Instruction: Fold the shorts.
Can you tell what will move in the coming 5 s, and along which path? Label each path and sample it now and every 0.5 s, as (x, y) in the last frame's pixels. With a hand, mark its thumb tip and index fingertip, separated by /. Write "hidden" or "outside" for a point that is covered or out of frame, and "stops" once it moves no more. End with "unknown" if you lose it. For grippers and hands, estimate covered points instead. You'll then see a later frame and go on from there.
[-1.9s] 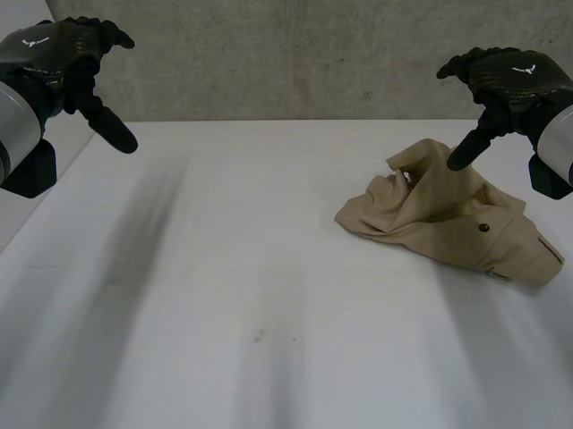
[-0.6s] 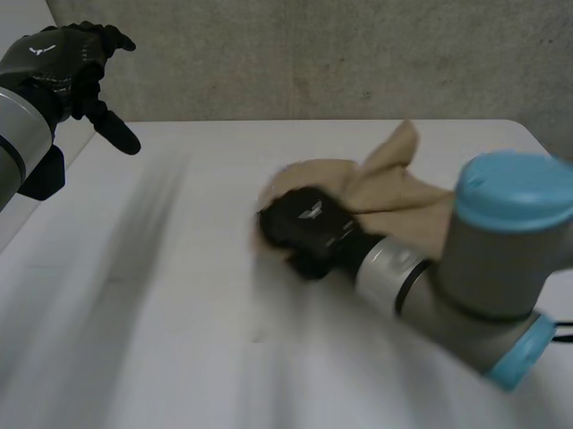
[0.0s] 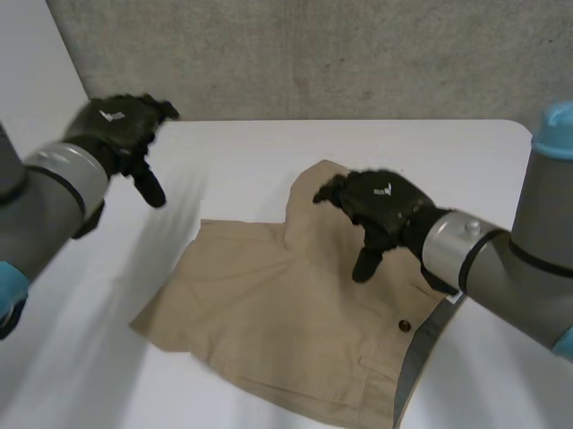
khaki shorts: (315, 298) (315, 298) (315, 298) (318, 288) (322, 280) (324, 278) (325, 276) (315, 267) (288, 248) (261, 228) (259, 235)
left black-gloved robot hand: (159, 203)/(176, 116) (163, 309)/(192, 230) (165, 311)/(192, 231) (167, 325)/(196, 245) (170, 341)/(198, 262) (163, 356)/(196, 283) (166, 329)/(189, 279) (151, 284)/(163, 253) (104, 229)/(113, 202) (58, 174)/(63, 152) (67, 174)/(72, 154)
right black-gloved robot hand: (359, 279)/(315, 199) (378, 414)/(329, 332) (373, 408)/(343, 373) (383, 367)/(366, 345) (401, 326)/(394, 307) (411, 312)/(404, 294) (413, 310)/(406, 291) (415, 292)/(408, 274) (422, 249)/(414, 231) (429, 207)/(419, 189) (426, 206)/(416, 187)

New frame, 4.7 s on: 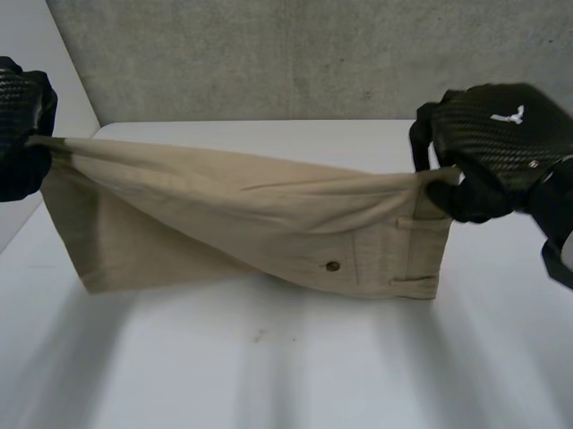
khaki shorts: (251, 220) (264, 244) (278, 269) (291, 293) (297, 84) (284, 196) (289, 247) (298, 305) (303, 258) (313, 240) (323, 241)
left black-gloved robot hand: (39, 152)/(43, 132) (85, 188)/(91, 168) (131, 224)/(138, 204) (177, 260)/(186, 240) outside (160, 237)/(162, 216) (156, 305)/(166, 279) (166, 334)/(184, 303) (218, 203)/(231, 159) (250, 179)/(263, 113) (201, 223)/(211, 140)
right black-gloved robot hand: (432, 189)/(422, 173) (423, 217)/(412, 197) (414, 244)/(403, 222) (406, 272)/(394, 247) outside (380, 211)/(368, 189) (393, 290)/(380, 273) (415, 355)/(400, 336) (429, 245)/(416, 212) (443, 230)/(432, 183) (432, 304)/(417, 246)

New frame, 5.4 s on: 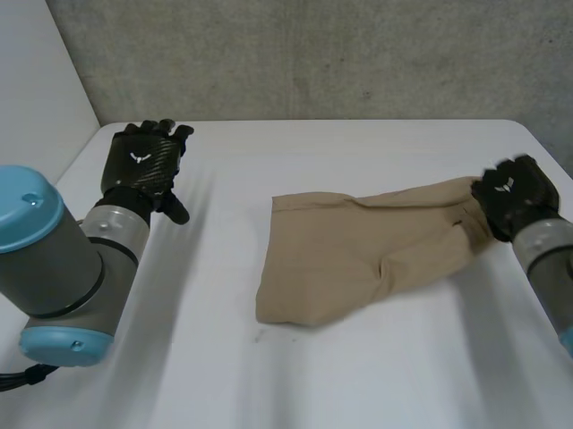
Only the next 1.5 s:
khaki shorts: (361, 248) (322, 253) (320, 265) (320, 265)
left black-gloved robot hand: (184, 220)/(192, 131) (206, 209)/(215, 117) (285, 254)/(302, 176) (274, 292)/(282, 223)
right black-gloved robot hand: (489, 217)/(475, 192) (293, 271)/(271, 245) (359, 243)/(334, 174) (357, 274)/(336, 216)

